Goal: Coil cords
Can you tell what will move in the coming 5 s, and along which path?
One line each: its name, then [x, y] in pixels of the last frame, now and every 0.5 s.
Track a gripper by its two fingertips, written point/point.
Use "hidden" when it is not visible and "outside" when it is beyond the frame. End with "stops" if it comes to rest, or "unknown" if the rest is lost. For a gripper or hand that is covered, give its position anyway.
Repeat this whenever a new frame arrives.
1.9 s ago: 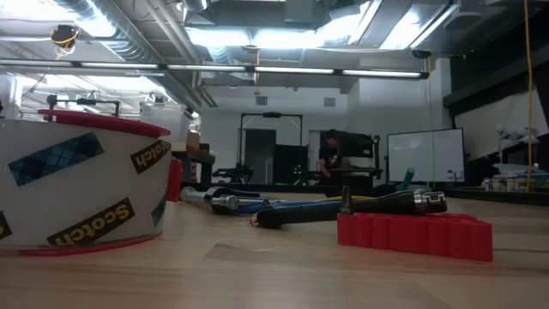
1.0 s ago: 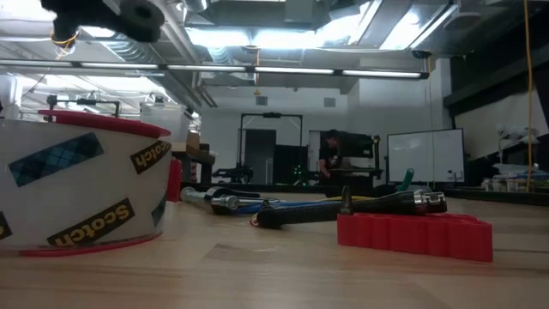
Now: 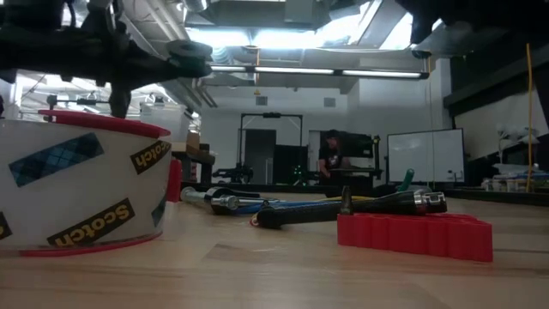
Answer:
spool of green wire: [189, 58] [228, 86] [247, 147] [234, 172] [232, 173] [231, 175] [229, 177] [229, 180] [211, 186] [205, 187] [204, 187]
robot's left gripper: [178, 72]/[178, 72] [215, 97]/[215, 97] [229, 155]/[229, 155] [216, 186]/[216, 186] [205, 196]/[205, 196] [204, 196]/[204, 195] [201, 196]/[201, 195] [198, 199]/[205, 191] [183, 198]/[195, 182] [197, 115]/[203, 96] outside
robot's right gripper: outside [365, 4]/[360, 12] [350, 33]/[347, 42] [350, 34]/[346, 42] [350, 35]/[346, 43] [350, 35]/[346, 43] [350, 35]/[347, 43] [350, 36]/[347, 44] [351, 47]/[347, 55] [352, 39]/[348, 47] outside/[388, 3]

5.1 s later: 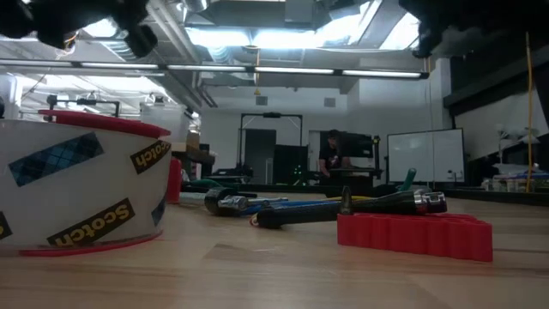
robot's left gripper: outside [149, 23]/[139, 6] [133, 29]/[119, 13] [150, 45]/[141, 35] [147, 74]/[137, 64] [151, 77]/[143, 67] [156, 57]/[148, 47] [158, 82]/[152, 72] [152, 111]/[147, 102] [150, 126]/[146, 119] [149, 126]/[146, 119]
robot's right gripper: outside/[399, 2] outside/[422, 8] outside outside outside [466, 20]/[456, 29] [444, 51]/[436, 58] [443, 66]/[435, 73] [430, 81]/[425, 87] stops

